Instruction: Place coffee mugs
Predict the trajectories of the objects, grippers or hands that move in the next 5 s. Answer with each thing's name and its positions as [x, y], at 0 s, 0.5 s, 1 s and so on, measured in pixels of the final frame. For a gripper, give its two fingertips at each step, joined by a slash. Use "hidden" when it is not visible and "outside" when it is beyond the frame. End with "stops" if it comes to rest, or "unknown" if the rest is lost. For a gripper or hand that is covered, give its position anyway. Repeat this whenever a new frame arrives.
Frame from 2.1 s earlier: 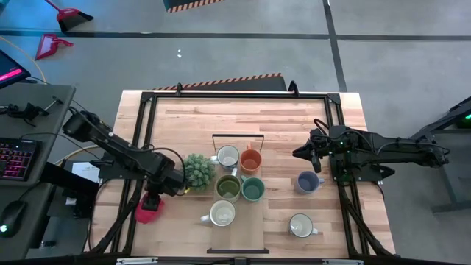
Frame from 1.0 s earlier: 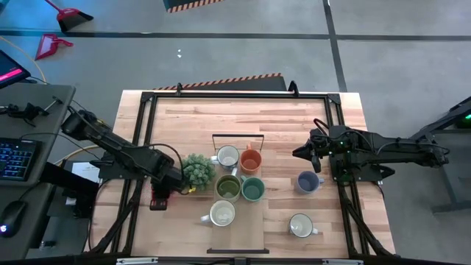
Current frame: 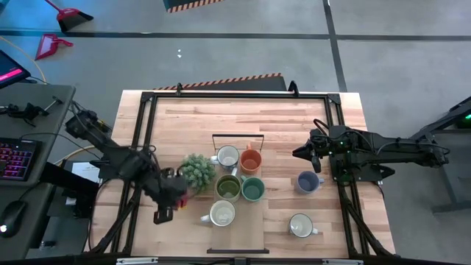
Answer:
red mug: [177, 201] [183, 216] [185, 221] stops
robot's left gripper: [177, 204]/[177, 204] [182, 227]/[182, 227] [190, 231]/[190, 232] [192, 234]/[192, 234] [190, 235]/[191, 236] [188, 232]/[189, 240] [188, 223]/[190, 232] [201, 175]/[204, 184] [204, 144]/[207, 152] [188, 133]/[192, 141] [187, 133]/[191, 141]
robot's right gripper: [292, 154]/[292, 153] [292, 154]/[292, 153] [292, 154]/[292, 153] [292, 154]/[292, 153] [292, 154]/[292, 153] [292, 154]/[292, 153] [292, 154]/[292, 153] [291, 151]/[291, 149] [302, 168]/[302, 166] [307, 183]/[307, 181] [301, 190]/[303, 185]

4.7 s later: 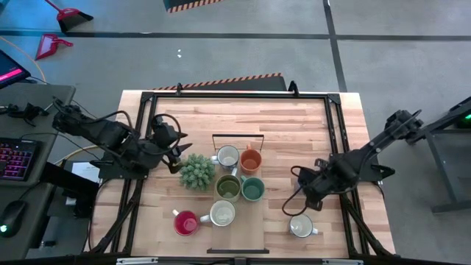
blue mug: [308, 183] hidden hidden hidden hidden [285, 180] [267, 195] [257, 206] hidden hidden hidden
robot's right gripper: [307, 189]/[308, 187] [300, 190]/[303, 184] [299, 191]/[302, 186] [298, 192]/[301, 188] [296, 185]/[296, 185] [284, 183]/[285, 183] [271, 211]/[271, 211] [261, 225]/[261, 225] [247, 226]/[247, 226] stops

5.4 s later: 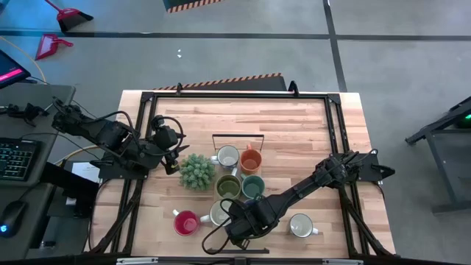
robot's left gripper: [186, 136]/[189, 145] [186, 136]/[189, 145] [187, 137]/[189, 145] [187, 137]/[189, 145] [187, 137]/[189, 145] [187, 139]/[189, 148] [187, 143]/[189, 151] [191, 146]/[193, 154] [202, 155]/[204, 164] [217, 171]/[219, 179] [217, 171]/[219, 179]
robot's right gripper: [245, 222]/[245, 222] [246, 222]/[246, 222] [245, 224]/[245, 224] [244, 224]/[245, 221] [245, 225]/[248, 220] [257, 222]/[258, 216] [276, 204]/[277, 198] [284, 184]/[286, 179] [287, 184]/[286, 179] [292, 194]/[291, 190] [300, 208]/[298, 204]

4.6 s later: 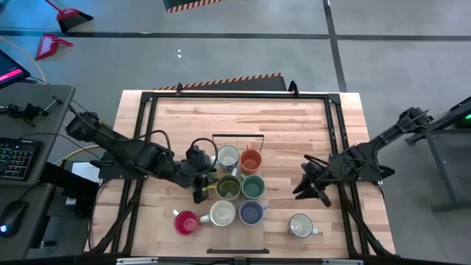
white mug with blue pattern: [301, 225] [301, 225] [301, 228] [302, 228] [302, 227] [302, 227] [300, 223] [294, 212] [276, 219] [269, 230] [266, 237]
robot's right gripper: [295, 198]/[293, 194] [300, 210]/[298, 206] [304, 217]/[303, 212] [301, 218]/[300, 213] [298, 225]/[296, 219] [296, 223]/[296, 217] [295, 213]/[295, 213] [292, 201]/[292, 201] [277, 208]/[277, 208] [268, 217]/[268, 217] [266, 225]/[266, 225]

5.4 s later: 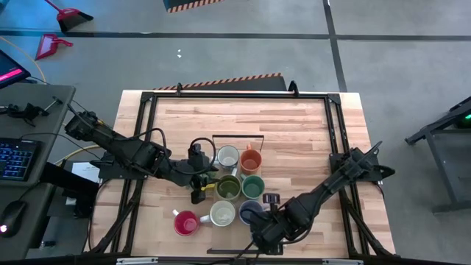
robot's right gripper: [263, 227]/[263, 227] [259, 222]/[259, 222] [256, 223]/[256, 223] [254, 221]/[254, 221] [254, 223]/[254, 223] [254, 224]/[254, 224] [257, 221]/[257, 221] [259, 218]/[259, 218] [265, 223]/[265, 223] [261, 224]/[261, 224] [256, 223]/[256, 223]

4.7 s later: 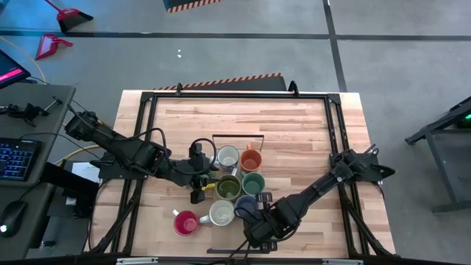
robot's left gripper: [219, 171]/[220, 180] [219, 171]/[219, 180] [200, 169]/[200, 178] [202, 172]/[201, 181] stops
robot's right gripper: [258, 223]/[258, 223] [256, 225]/[256, 225] [253, 225]/[253, 225] [252, 226]/[252, 226] [252, 228]/[252, 228] [251, 228]/[251, 227] [252, 230]/[252, 225] [250, 229]/[250, 225] [253, 230]/[252, 225] [272, 198]/[273, 194] [286, 185]/[287, 181]

